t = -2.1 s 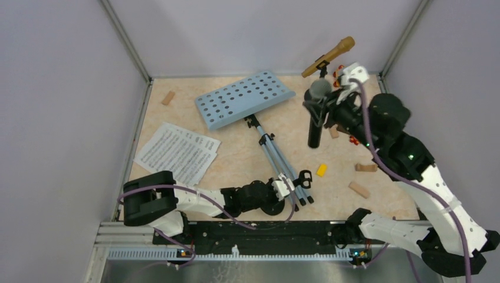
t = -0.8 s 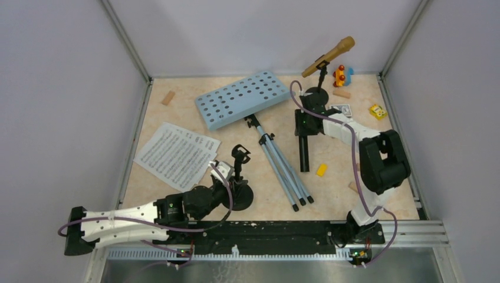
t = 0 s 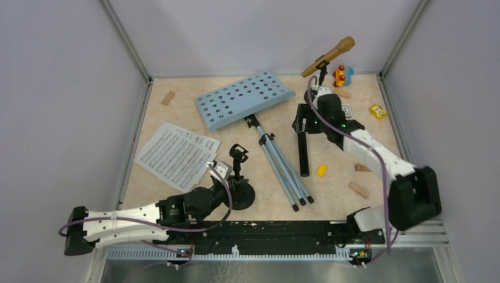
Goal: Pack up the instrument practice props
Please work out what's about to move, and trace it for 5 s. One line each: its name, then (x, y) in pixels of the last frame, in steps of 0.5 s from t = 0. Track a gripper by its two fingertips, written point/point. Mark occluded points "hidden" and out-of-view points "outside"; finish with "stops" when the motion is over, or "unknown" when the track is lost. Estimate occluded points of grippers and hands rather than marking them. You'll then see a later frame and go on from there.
black round-base microphone stand: (241, 179) (249, 180) (252, 179) (268, 171) (315, 147) (367, 125) (387, 123) stops
robot's left gripper: (245, 177)/(247, 179) (253, 178)/(256, 180) (258, 177)/(260, 179) (258, 172)/(267, 179) (248, 167)/(265, 179) (244, 174)/(261, 184) (242, 172)/(259, 183) (245, 171)/(263, 184) (246, 172)/(264, 184) (241, 174)/(259, 183) (240, 178)/(259, 185)
robot's right gripper: (293, 126)/(308, 125) (253, 169)/(260, 158) (243, 164)/(250, 156) (247, 160)/(249, 157) (323, 115)/(327, 115) (390, 107)/(394, 109) (405, 113)/(409, 115) (399, 109)/(403, 111) (390, 107)/(405, 118) (371, 114)/(388, 127) (333, 102)/(348, 104)

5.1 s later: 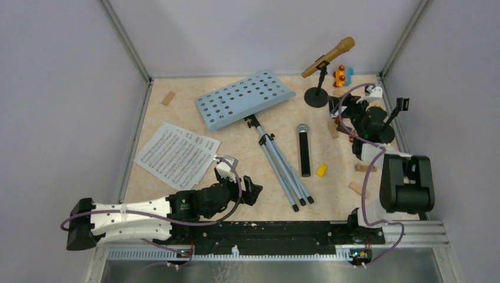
gold microphone: (329, 56) (329, 56) (328, 56) (329, 56) (323, 70) (292, 119) (259, 163) (254, 169) (249, 159) (238, 123) (255, 115)
black round-base microphone stand: (318, 85) (318, 85) (318, 85) (317, 87) (309, 101) (287, 143) (268, 181) (265, 184) (265, 192) (267, 209) (289, 194)
robot's left gripper: (242, 179)/(261, 186) (242, 178)/(261, 185) (237, 173)/(256, 182) (239, 172)/(258, 183) (235, 154)/(254, 169) (239, 137)/(259, 156) (251, 149)/(268, 165) (260, 155)/(266, 160) (258, 153)/(265, 160) (240, 106)/(251, 110) (233, 64)/(243, 64)
robot's right gripper: (328, 96)/(344, 97) (318, 78)/(333, 75) (313, 70)/(321, 67) (314, 69)/(318, 68) (309, 72)/(314, 69) (265, 149)/(267, 143) (252, 172)/(254, 165) (249, 178)/(250, 171) (244, 184)/(247, 177) (241, 206)/(243, 200) (256, 205)/(258, 198)

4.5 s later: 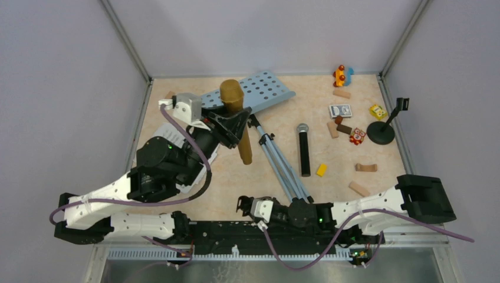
black microphone with silver head: (304, 150) (304, 150) (304, 150) (305, 150) (307, 150) (311, 149) hidden (318, 150) stops
gold microphone: (237, 120) (257, 114) (281, 128) (297, 139) (296, 144) (297, 152) (307, 155) stops
black round-base microphone stand: (267, 210) (291, 193) (355, 144) (361, 144) (346, 153) (338, 159) (323, 150) (319, 123) (307, 94) (307, 92) (305, 96)
robot's left gripper: (238, 103)/(249, 107) (237, 66)/(247, 66) (279, 114)/(287, 114) (296, 125)/(304, 124) (290, 130)/(298, 128) (293, 141)/(301, 140) (289, 146)/(306, 143) (270, 150)/(290, 147) (245, 155)/(265, 159) (211, 160)/(231, 167) (203, 160)/(224, 165)
robot's right gripper: (241, 207)/(243, 200) (258, 201)/(261, 194) (357, 113)/(364, 111) (364, 117)/(372, 115) (346, 127)/(354, 124) (338, 134)/(345, 131) (320, 128)/(327, 126) (323, 103)/(329, 102) (309, 74)/(315, 74) (311, 74)/(316, 74) (300, 86)/(318, 86)

